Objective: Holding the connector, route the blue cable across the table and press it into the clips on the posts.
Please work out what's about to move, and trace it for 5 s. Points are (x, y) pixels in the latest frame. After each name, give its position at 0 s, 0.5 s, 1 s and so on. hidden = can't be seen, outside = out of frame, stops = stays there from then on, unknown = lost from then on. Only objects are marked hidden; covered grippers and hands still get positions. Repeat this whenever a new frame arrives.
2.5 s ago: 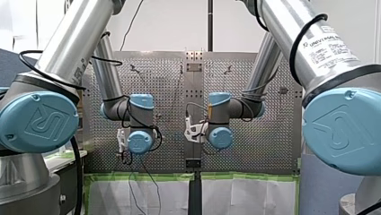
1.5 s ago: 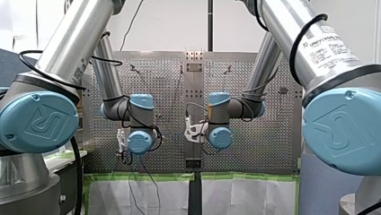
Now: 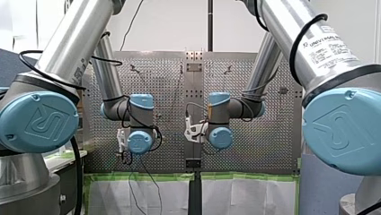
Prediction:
blue cable with connector: (150, 173) (150, 173) (150, 174) (150, 175) (150, 175) (149, 173) (148, 172) (146, 166) (143, 158) (139, 152) (137, 146)
robot's left gripper: (155, 130) (155, 130) (155, 130) (155, 130) (155, 129) (153, 123) (150, 130) (145, 123) (142, 113) (137, 101) (133, 86)
robot's right gripper: (204, 128) (204, 128) (204, 128) (201, 144) (201, 150) (201, 150) (202, 139) (192, 113) (183, 87) (180, 88) (171, 80)

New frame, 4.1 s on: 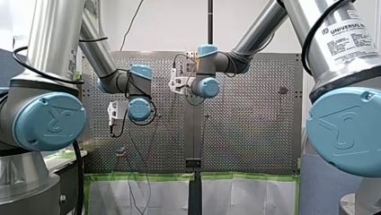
blue cable with connector: (142, 156) (139, 151) (136, 146) (135, 141) (133, 137) (131, 134) (129, 134) stops
robot's left gripper: (142, 110) (136, 99) (131, 84) (128, 78) (128, 67) (125, 62) (123, 64) (120, 65) stops
robot's right gripper: (182, 86) (179, 87) (171, 78) (166, 68) (166, 64) (163, 65) (157, 67) (154, 60) (155, 67) stops

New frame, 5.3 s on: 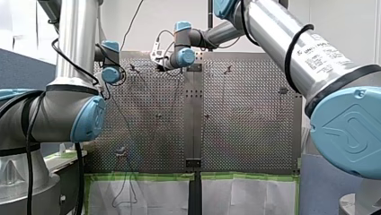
blue cable with connector: (129, 133) (129, 132) (127, 130) (128, 131) (131, 133) (133, 134) (134, 135) (134, 136) (134, 137) (134, 136) (137, 136)
robot's left gripper: (121, 73) (119, 73) (114, 71) (112, 71) (119, 73) (126, 66) (136, 61) (143, 63) (147, 66) (145, 67) (142, 74)
robot's right gripper: (159, 67) (165, 69) (165, 69) (165, 69) (166, 68) (168, 68) (168, 68) (167, 66) (167, 66) (167, 67) (165, 71)

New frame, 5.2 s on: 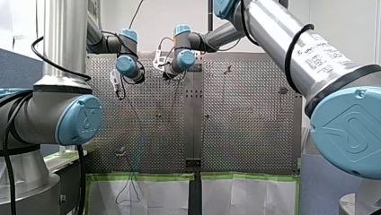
robot's left gripper: (142, 77) (142, 91) (141, 105) (145, 118) (148, 118) (149, 117) (148, 119) (147, 118) (146, 114) (145, 117) (144, 118)
robot's right gripper: (165, 76) (165, 89) (166, 102) (168, 116) (170, 119) (172, 118) (175, 118) (177, 117) (180, 117) (185, 117) (191, 119)

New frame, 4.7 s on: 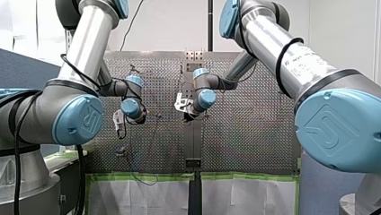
blue cable with connector: (140, 134) (140, 133) (141, 133) (141, 132) (142, 133) (142, 133) (142, 133) (142, 133) (142, 132) (143, 125) (145, 119)
robot's left gripper: (143, 118) (146, 118) (154, 113) (169, 111) (173, 114) (175, 118) (176, 119) (175, 119) (172, 115) (173, 102) (173, 87)
robot's right gripper: (186, 118) (192, 118) (191, 118) (192, 117) (192, 117) (192, 117) (192, 117) (191, 117) (192, 109) (196, 95) (198, 87)

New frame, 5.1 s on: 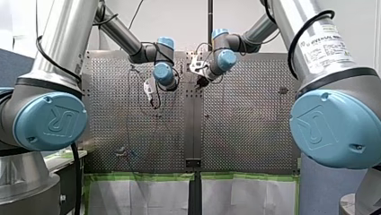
blue cable with connector: (145, 118) (147, 110) (147, 106) (148, 108) (148, 108) (148, 109) stops
robot's left gripper: (173, 85) (172, 68) (172, 57) (172, 63) (172, 65) (172, 69) (172, 71) (170, 74) (168, 71) (169, 69) (173, 64)
robot's right gripper: (198, 84) (200, 67) (202, 55) (202, 67) (201, 64) (200, 69) (200, 71) (205, 69) (208, 70) (210, 70) (211, 69)

